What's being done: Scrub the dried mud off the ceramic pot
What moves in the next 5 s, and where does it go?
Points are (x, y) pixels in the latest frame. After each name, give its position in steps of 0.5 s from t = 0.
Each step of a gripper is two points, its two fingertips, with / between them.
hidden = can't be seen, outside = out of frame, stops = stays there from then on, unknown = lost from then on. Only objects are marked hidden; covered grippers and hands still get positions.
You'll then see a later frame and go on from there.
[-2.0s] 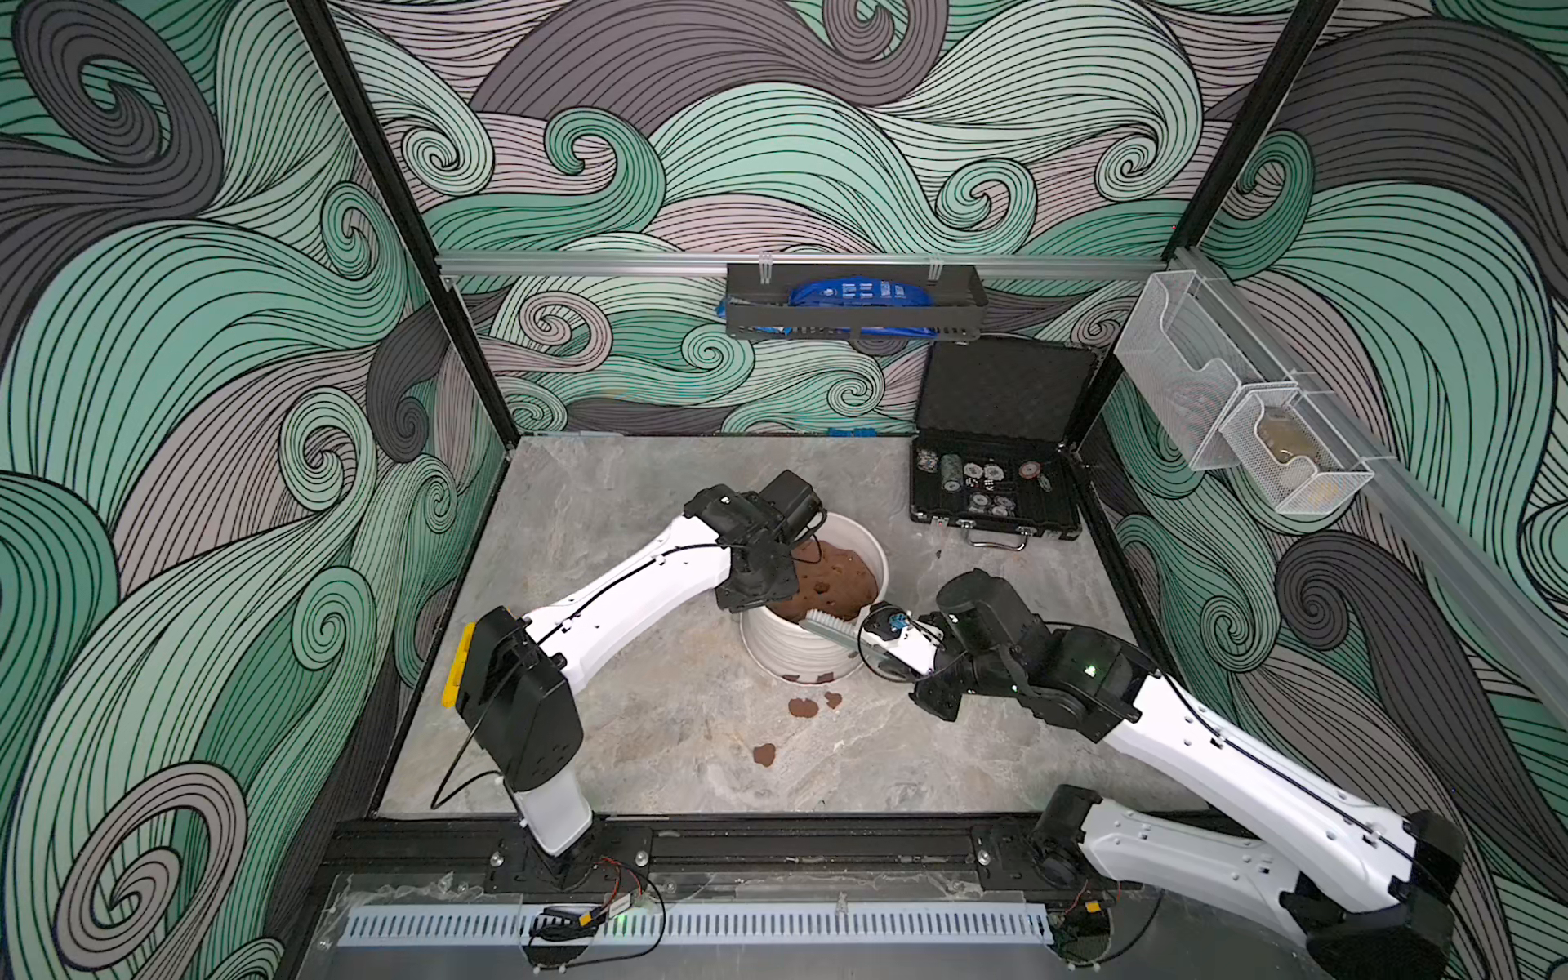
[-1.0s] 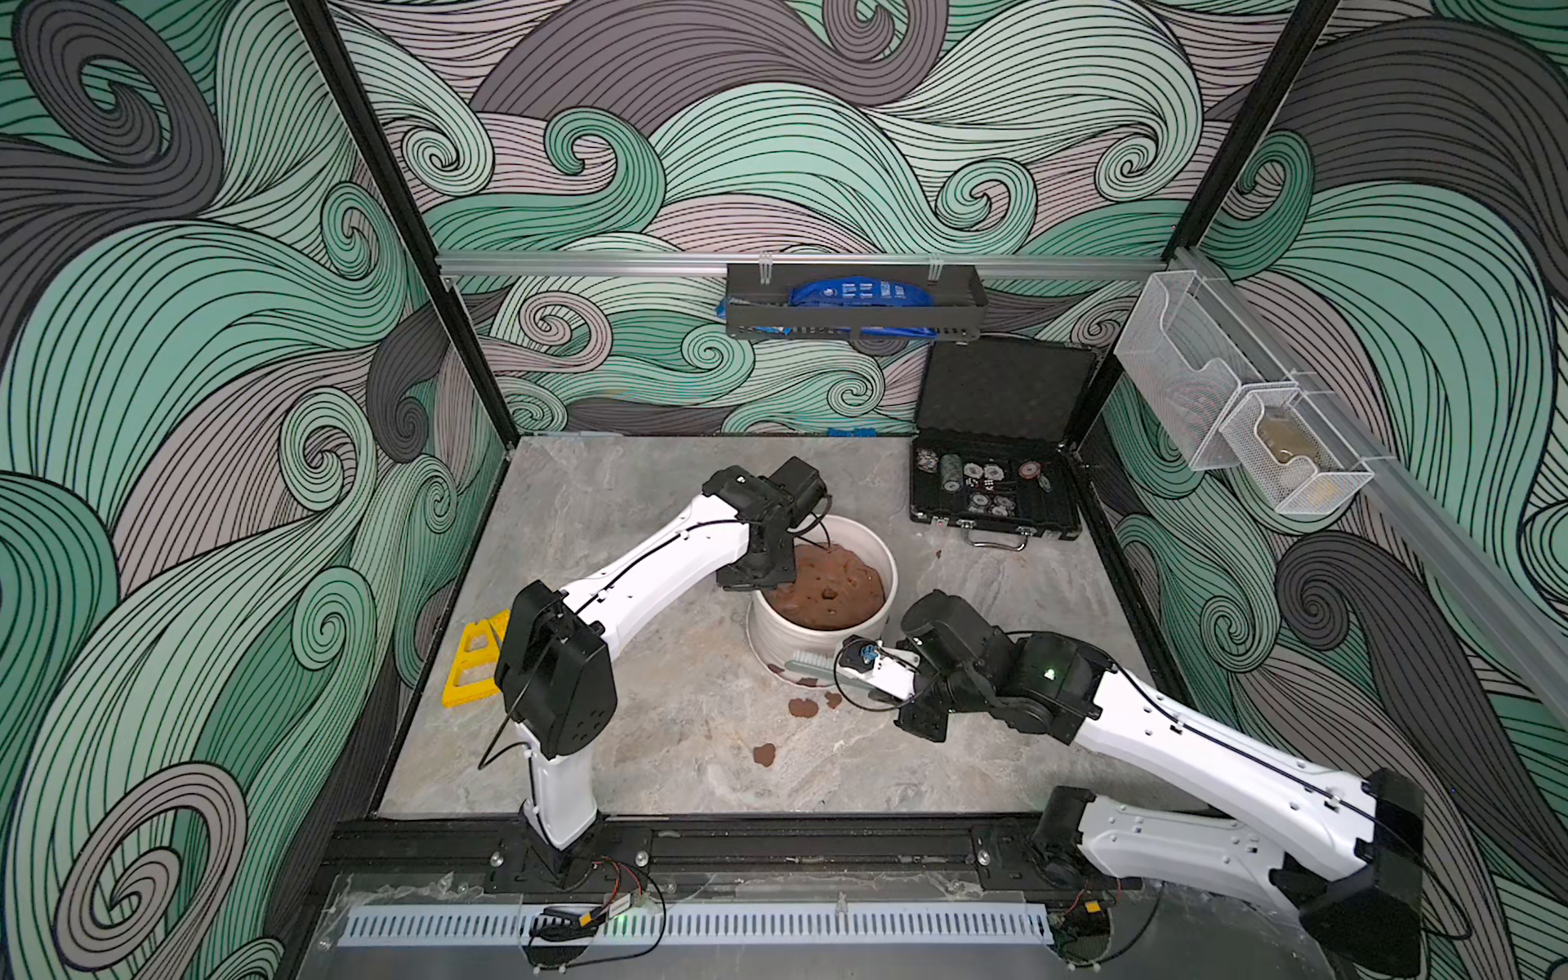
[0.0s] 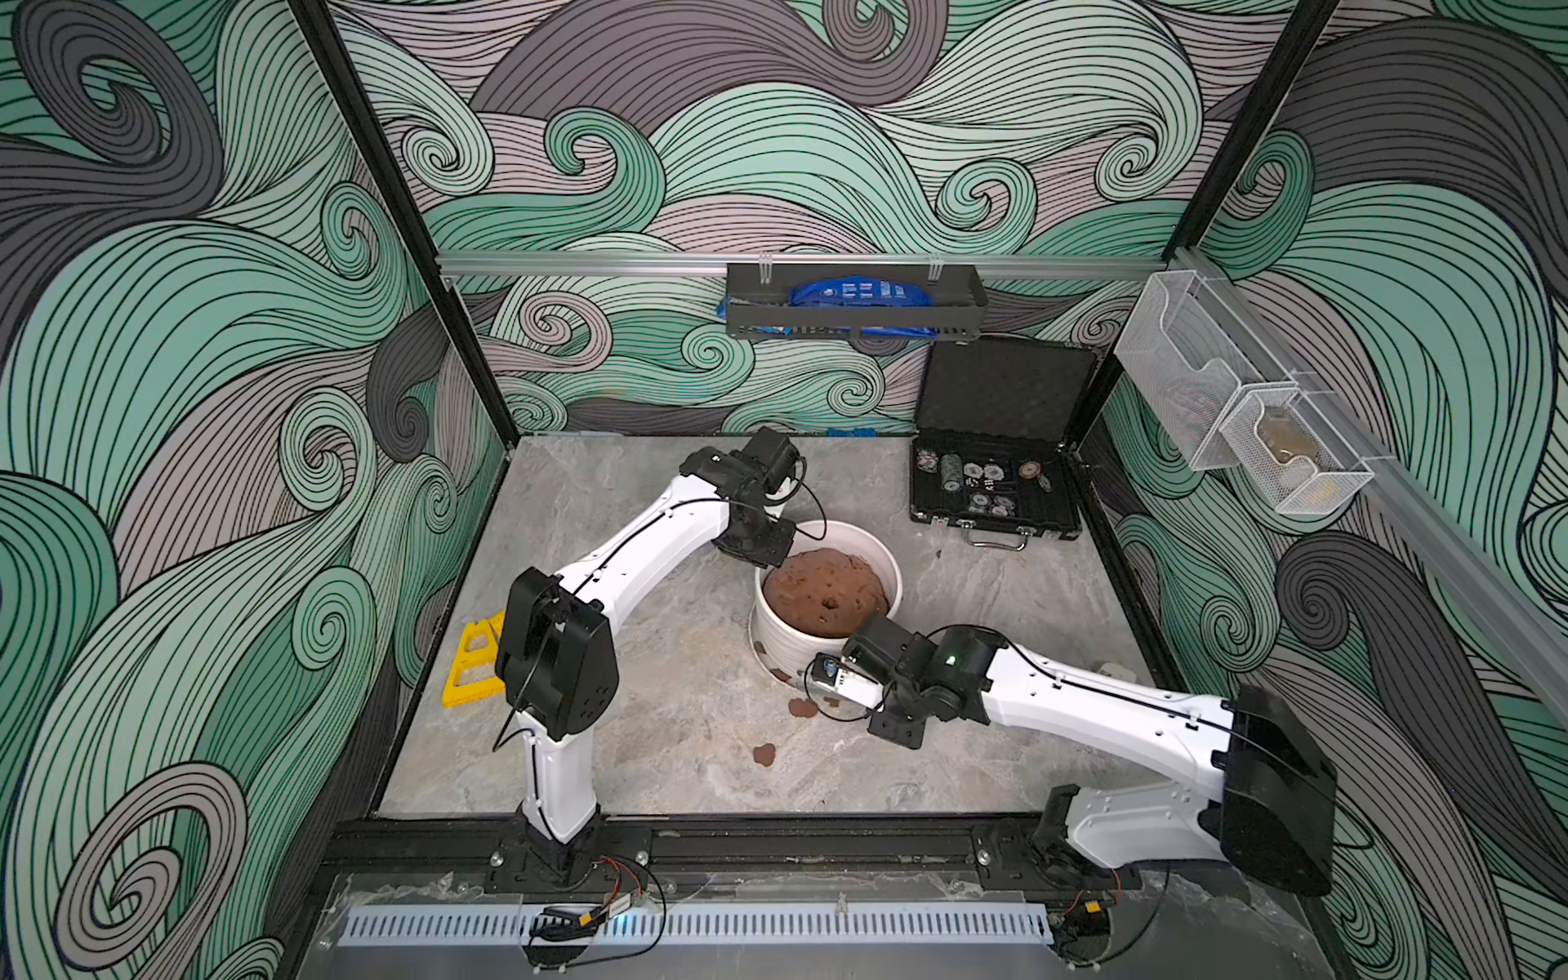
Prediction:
grey-green scrub brush: (821, 681) (821, 686) (822, 682) (823, 677) (827, 674) (828, 672) (833, 663) (839, 654) (840, 652) (838, 654) (828, 666)
robot's left gripper: (764, 557)/(771, 560) (764, 556)/(771, 559) (763, 555)/(770, 558) (764, 550)/(771, 553) (768, 542)/(774, 546) (771, 537)/(783, 546) (736, 510)/(778, 521) (729, 577)/(763, 572) (736, 594)/(755, 590) (739, 596)/(747, 594) (735, 578)/(743, 578)
robot's right gripper: (880, 710)/(880, 706) (885, 722)/(886, 719) (866, 698)/(867, 694) (882, 711)/(883, 707) (872, 701)/(873, 698) (869, 695)/(870, 691) (875, 684)/(876, 680) (876, 679)/(877, 675) (878, 678)/(878, 674) (875, 680)/(876, 676) (869, 688)/(870, 684)

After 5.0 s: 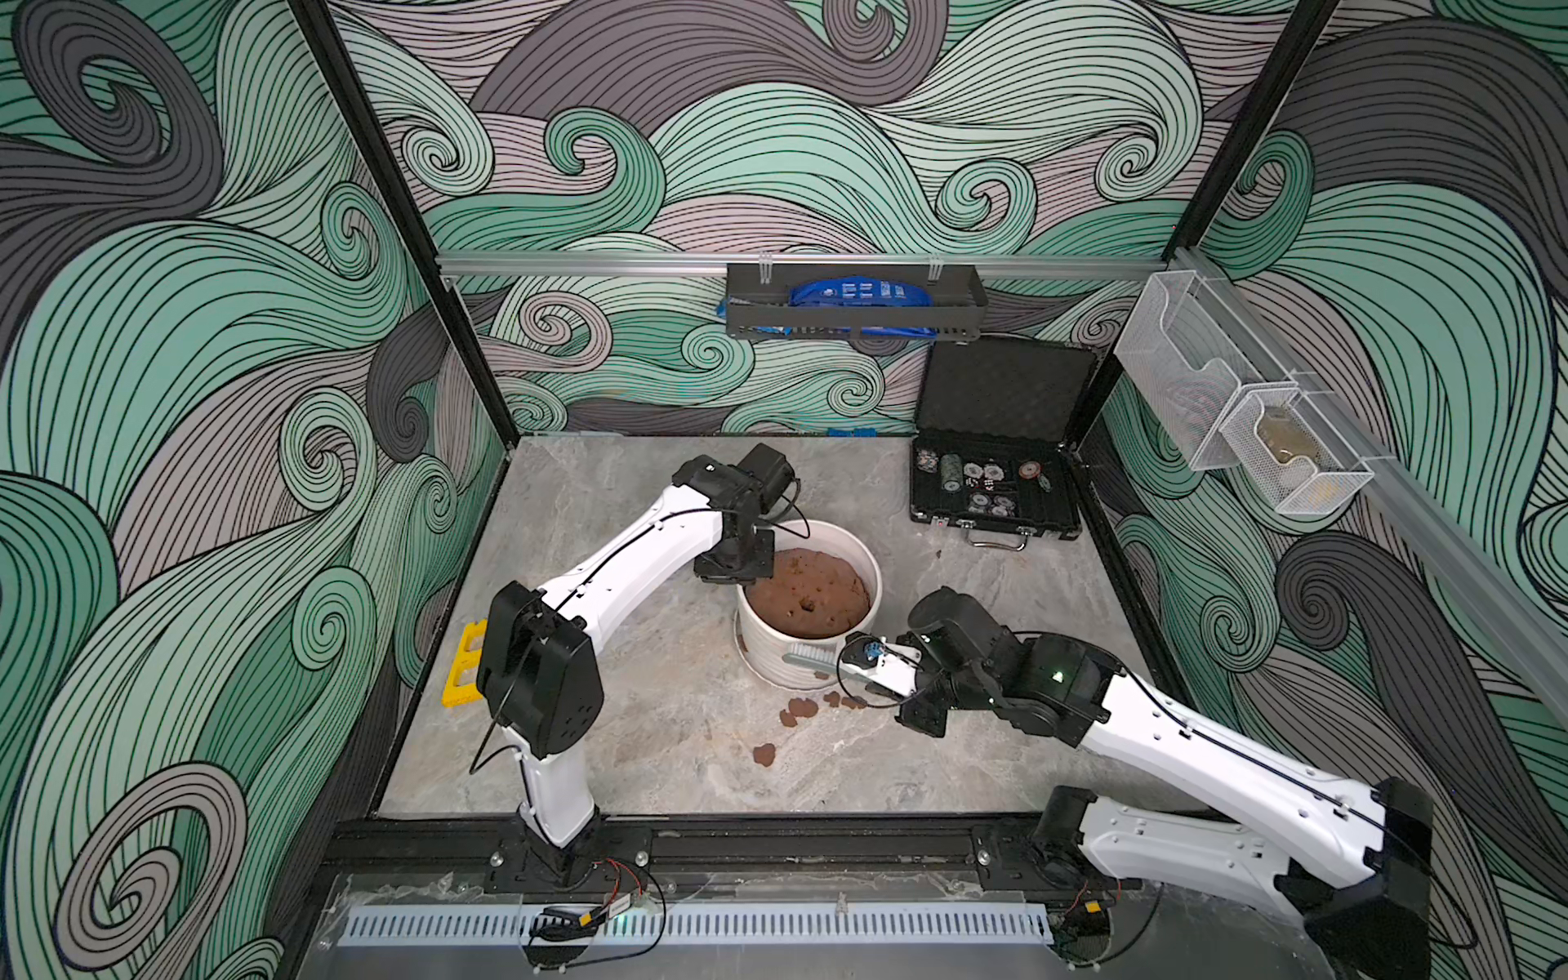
robot's left gripper: (735, 578)/(743, 578) (741, 561)/(748, 563) (743, 560)/(750, 562) (748, 555)/(755, 557) (753, 549)/(761, 551) (764, 537)/(770, 541) (766, 530)/(782, 541) (719, 525)/(757, 534) (723, 579)/(748, 580) (736, 577)/(743, 577) (735, 576)/(742, 576)
robot's right gripper: (869, 688)/(870, 684) (873, 691)/(874, 688) (871, 707)/(871, 703) (881, 720)/(881, 716) (870, 696)/(871, 693) (877, 689)/(878, 686) (877, 689)/(877, 686) (878, 688)/(878, 684) (879, 686)/(880, 682) (884, 680)/(884, 676) (886, 695)/(887, 691)

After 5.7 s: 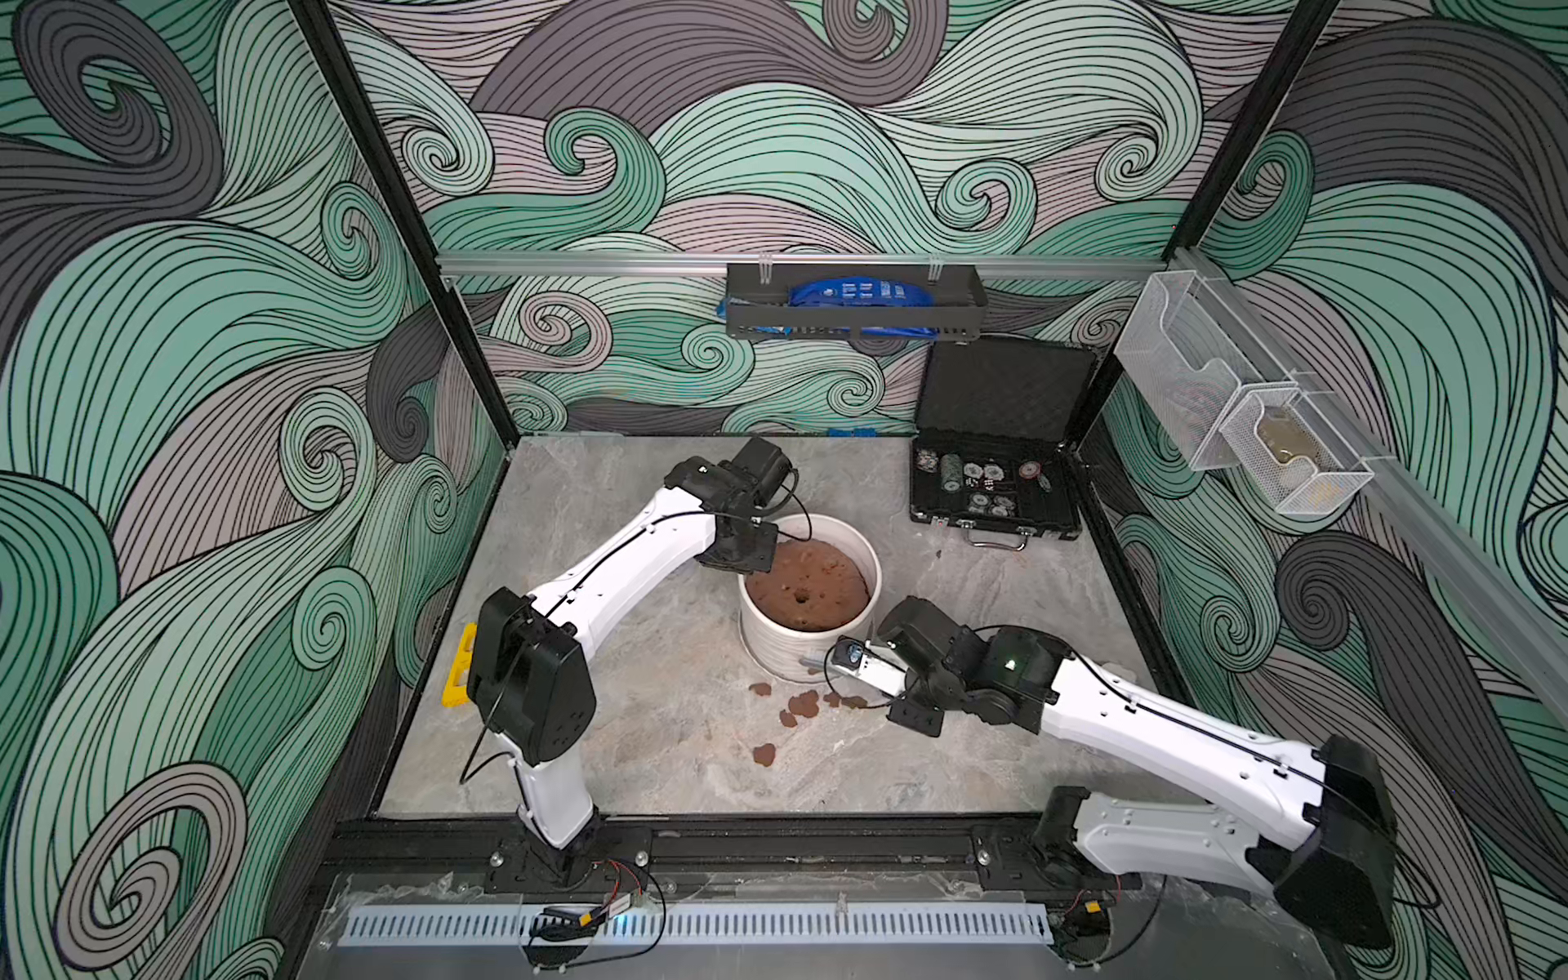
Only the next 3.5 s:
grey-green scrub brush: (833, 666) (831, 674) (831, 688) (843, 661) (883, 606) (937, 569) (940, 603) (912, 622)
robot's left gripper: (743, 563)/(749, 565) (750, 553)/(755, 555) (753, 551)/(759, 553) (753, 547)/(759, 549) (756, 536)/(761, 539) (754, 532)/(774, 541) (709, 521)/(765, 543) (639, 583)/(701, 590)
robot's right gripper: (885, 688)/(887, 685) (885, 697)/(886, 694) (890, 716)/(891, 713) (892, 687)/(893, 683) (894, 657)/(895, 654) (940, 610)/(943, 610) (932, 643)/(934, 644) (918, 647)/(933, 650)

